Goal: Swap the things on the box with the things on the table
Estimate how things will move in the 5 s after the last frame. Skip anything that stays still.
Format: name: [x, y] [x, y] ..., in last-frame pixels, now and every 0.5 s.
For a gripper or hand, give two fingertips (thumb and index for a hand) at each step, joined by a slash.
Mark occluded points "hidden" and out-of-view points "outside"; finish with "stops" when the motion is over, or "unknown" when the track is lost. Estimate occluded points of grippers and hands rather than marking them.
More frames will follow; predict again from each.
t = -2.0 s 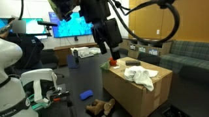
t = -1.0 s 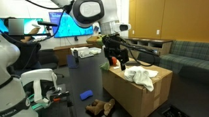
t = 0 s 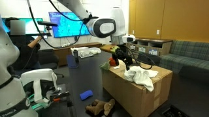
white towel: [140, 77] [140, 77] [140, 77] [142, 77] [142, 77] [143, 77] [154, 83] [166, 90] [170, 103] [150, 115] hidden
human hand: [40, 36]/[43, 37] [42, 36]/[45, 37] [46, 38]/[49, 38] [47, 38]/[50, 39] [46, 37]/[49, 38] [41, 35]/[44, 35] [31, 27]/[34, 28] [21, 21]/[25, 23] outside outside outside
gripper: [128, 70]/[118, 66] [130, 71]/[121, 67] [132, 76]/[123, 72] [136, 77]/[126, 74] [133, 76]/[127, 74] [131, 75]/[130, 75] [144, 71]/[142, 71] [163, 67]/[161, 67] [174, 92]/[171, 91] outside outside

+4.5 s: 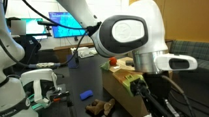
human hand: outside outside outside outside outside outside [26, 50]/[29, 51] [27, 50]/[30, 51] [28, 51]/[32, 53] [29, 52]/[32, 54] [28, 54]/[31, 55]
gripper: outside outside outside outside outside/[115, 116] outside/[103, 111] outside/[101, 111] outside/[102, 114] outside/[104, 115] outside/[108, 116] outside

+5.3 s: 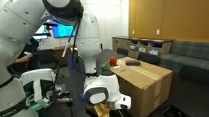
white and orange plush toy: hidden hidden hidden hidden hidden hidden [135, 77] [132, 69] [135, 70] [139, 71] [142, 72]
human hand: [28, 55]/[31, 57] [28, 55]/[31, 56] [28, 53]/[31, 54] [29, 44]/[32, 45] [34, 41]/[37, 42] [38, 38]/[41, 39] [43, 36]/[46, 37] [47, 37]/[50, 37] [47, 36]/[50, 37] [46, 36]/[50, 37] [49, 34]/[52, 34]
gripper: outside outside outside outside [132, 116]/[132, 116] [137, 91]/[137, 91] [134, 79]/[134, 79] [130, 71]/[130, 71] [132, 73]/[132, 73] [137, 71]/[134, 71] [141, 66]/[133, 66]

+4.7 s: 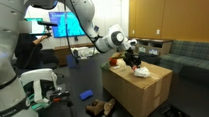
dark grey block: [133, 63] [133, 63] [133, 63] [133, 63] [133, 63] [133, 63] [133, 63] [134, 63] [135, 61] [136, 56] [138, 46]
human hand: [46, 35]/[49, 36] [52, 32]/[55, 33] [59, 35]/[62, 36] [61, 35]/[64, 36] [62, 35]/[65, 36] [62, 37]/[65, 38] [61, 38]/[64, 39] [60, 37]/[64, 37] [59, 35]/[62, 36] outside [36, 20]/[39, 20]
gripper: [139, 69]/[134, 69] [141, 63]/[132, 64] [137, 60]/[129, 61] [138, 61]/[130, 61] [141, 62]/[133, 61] [137, 62]/[130, 60] [136, 64]/[130, 62] [137, 65]/[132, 63] [137, 64]/[133, 62] [140, 58]/[135, 57] [143, 48]/[137, 47]

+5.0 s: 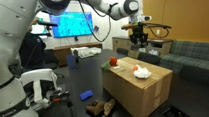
dark grey block: [138, 46] [135, 49] [128, 57] [116, 76] [104, 95] [98, 111] hidden hidden hidden hidden hidden
human hand: [36, 20]/[39, 20] [26, 21]/[30, 22] [21, 25]/[25, 26] [23, 34]/[26, 35] [24, 42]/[28, 43] [26, 47]/[30, 49] [28, 49]/[32, 50] [28, 49]/[32, 50] [28, 49]/[32, 50] [29, 48]/[33, 49] [30, 48]/[34, 49]
gripper: [143, 48]/[137, 47] [143, 46]/[136, 46] [131, 60]/[124, 58] [106, 83]/[102, 78] [99, 103]/[95, 96] outside/[101, 112] outside/[99, 114] outside/[99, 112] outside/[104, 113] outside/[104, 107] [104, 110]/[98, 100]

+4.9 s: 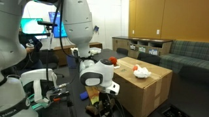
brown plush animal: [100, 107] [100, 107] [100, 107] [100, 107] [100, 107] [100, 107] [101, 108] [101, 108] [101, 105] [102, 97] [104, 88]
human hand: [30, 47]/[34, 48] [32, 49]/[35, 50] [32, 49]/[36, 50] [33, 50]/[36, 51] [33, 51]/[36, 52] [33, 52]/[36, 53] [33, 52]/[36, 53] [32, 49]/[36, 50] [31, 43]/[35, 44] [33, 36]/[37, 37] [35, 31]/[38, 32]
gripper: [105, 112]/[100, 101] [102, 110]/[97, 100] [100, 108]/[94, 99] [98, 106]/[92, 98] [98, 107]/[92, 99] [99, 110]/[93, 102] [102, 113]/[95, 105] [101, 112]/[98, 108] [99, 106]/[98, 105] [100, 100]/[99, 99] [106, 84]/[104, 83]

